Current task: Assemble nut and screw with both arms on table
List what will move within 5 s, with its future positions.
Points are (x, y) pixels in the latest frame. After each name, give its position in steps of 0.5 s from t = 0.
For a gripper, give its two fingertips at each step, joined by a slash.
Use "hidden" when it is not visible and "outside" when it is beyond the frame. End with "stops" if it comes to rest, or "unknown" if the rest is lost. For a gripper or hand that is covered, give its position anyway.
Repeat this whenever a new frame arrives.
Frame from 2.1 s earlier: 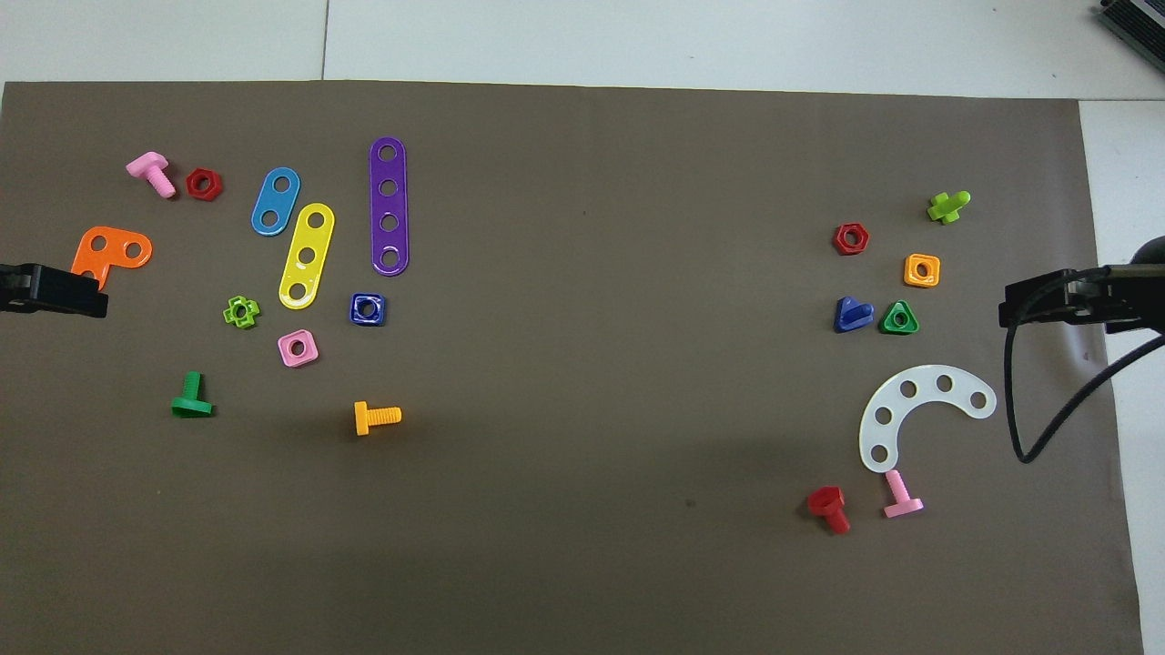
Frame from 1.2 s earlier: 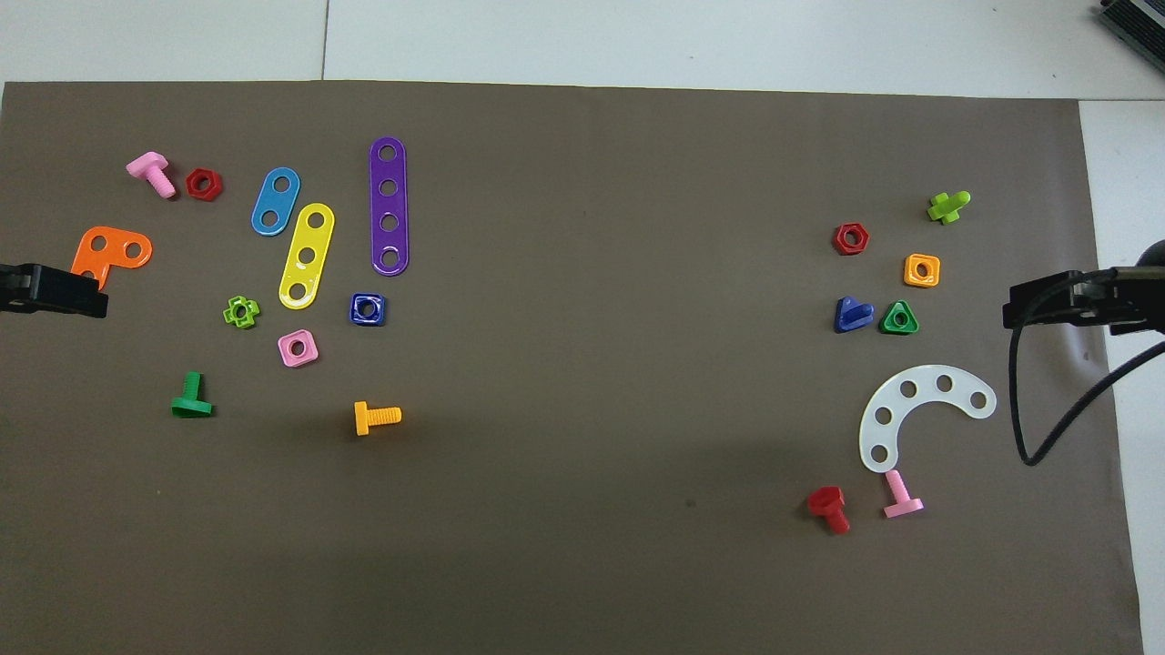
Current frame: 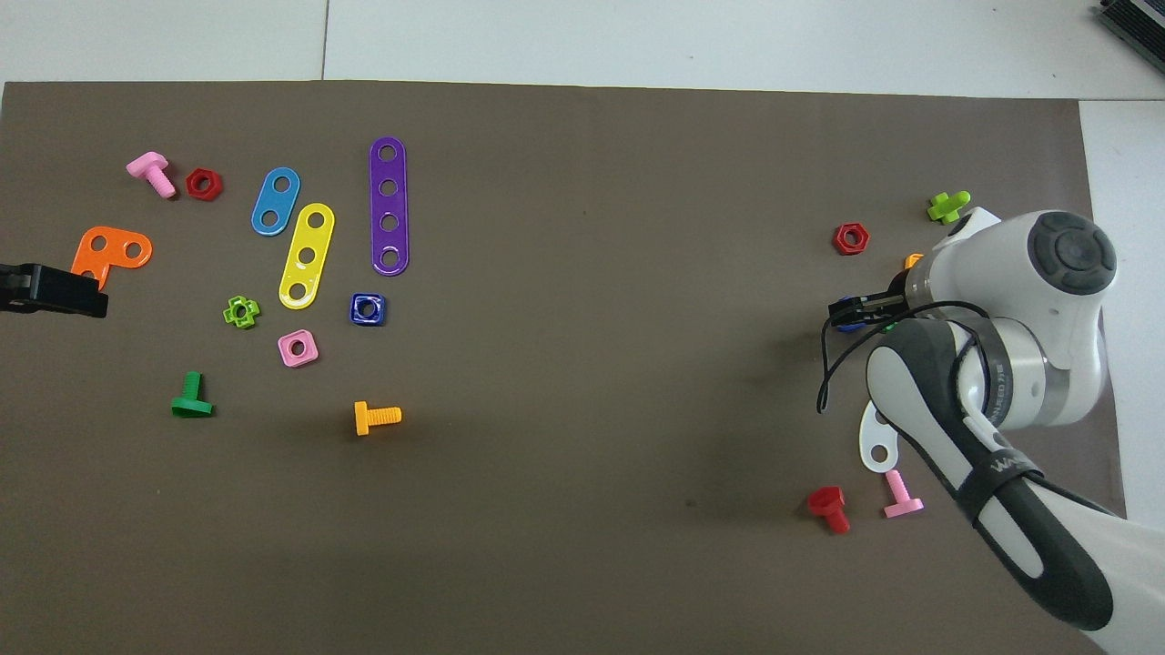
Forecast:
blue triangular-head screw: (852, 315) (852, 315) (852, 315) (853, 312) hidden hidden hidden hidden hidden (561, 329) (561, 329)
robot's right gripper: (902, 309)/(838, 317) (883, 326)/(842, 331) (872, 319)/(841, 322) (860, 319)/(849, 321) (861, 293)/(849, 293) (725, 281)/(711, 279) (588, 312)/(575, 309) (561, 329)/(549, 327) (573, 340)/(537, 333) (656, 282)/(588, 259) (888, 263)/(808, 237)

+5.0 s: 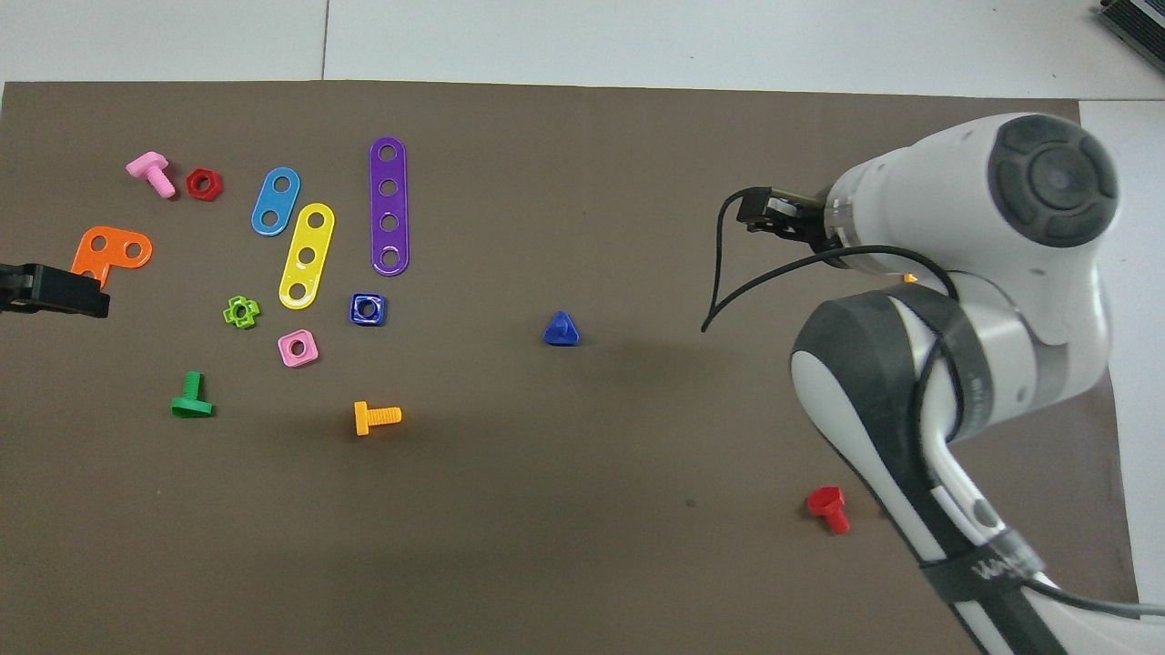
robot's left gripper: (88, 305)/outside (102, 310)/outside (217, 303)/(129, 303) (317, 279)/(243, 282) (374, 300)/(313, 300) (377, 301)/(318, 302) (377, 301)/(318, 301) (378, 300)/(319, 300) (379, 301)/(322, 301) (389, 308)/(337, 308) (385, 313)/(337, 310)
robot's right gripper: (884, 262)/(805, 236) (1074, 323)/(980, 306) (1142, 330)/(1037, 316) (1130, 330)/(1026, 319) stops

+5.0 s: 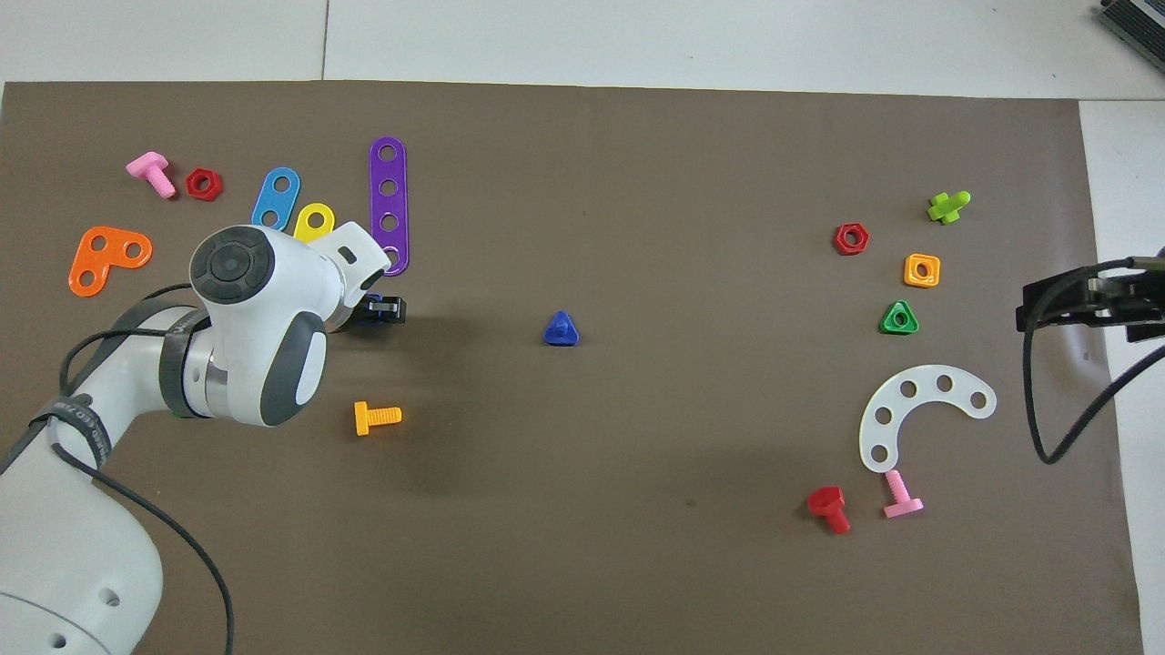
robot's left gripper: (385, 313)/(337, 310) (382, 314)/(341, 312) (377, 316)/(344, 313) (376, 301)/(345, 299) (453, 292)/(420, 294) (543, 310)/(509, 312) (564, 313)/(531, 315) (570, 315)/(537, 317) stops

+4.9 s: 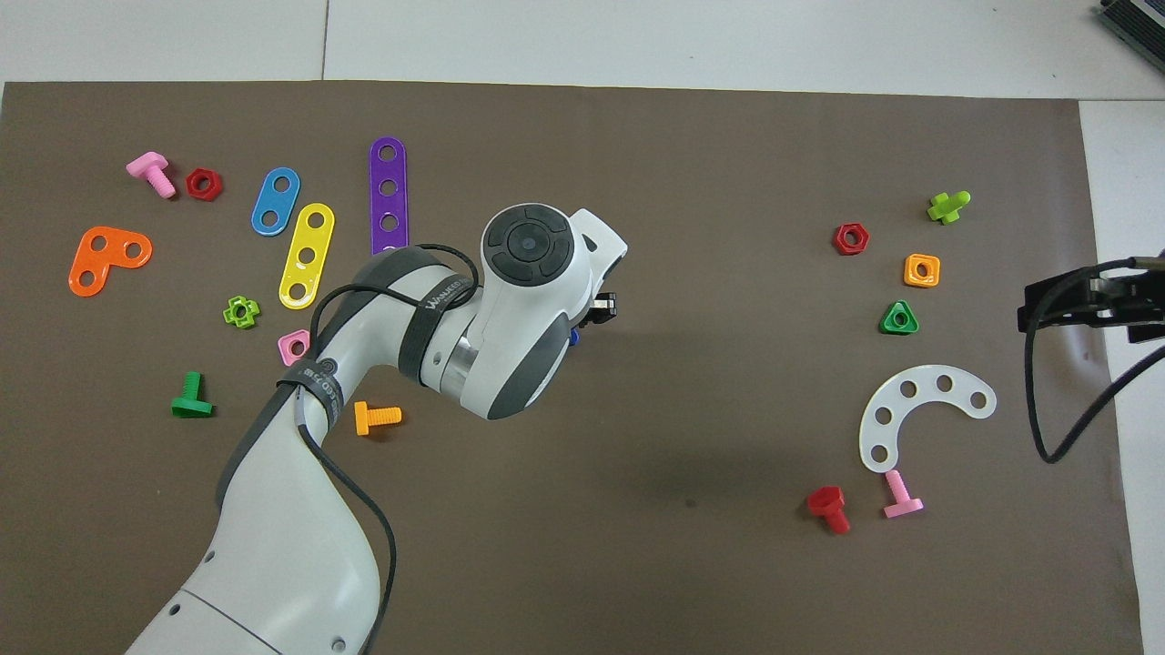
robot's left gripper: (575, 318)/(542, 319) (574, 321)/(541, 323) (572, 321)/(539, 323) (570, 319)/(537, 322) (570, 319)/(538, 322) (573, 320)/(541, 323) (571, 326)/(539, 329) (574, 327)/(541, 330) (571, 332)/(539, 336) (586, 323)/(526, 330) (482, 236)/(415, 254)

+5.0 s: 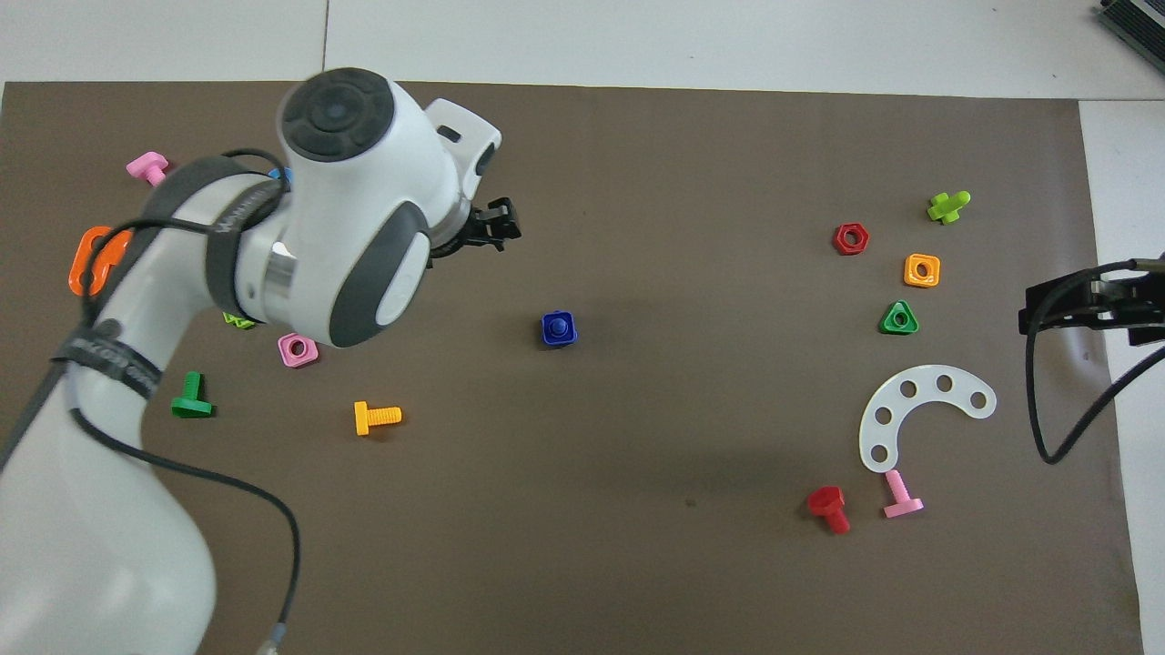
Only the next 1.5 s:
robot's left gripper: (486, 238)/(419, 255) (235, 240)/(153, 252) (140, 316)/(32, 327) (142, 306)/(35, 316)

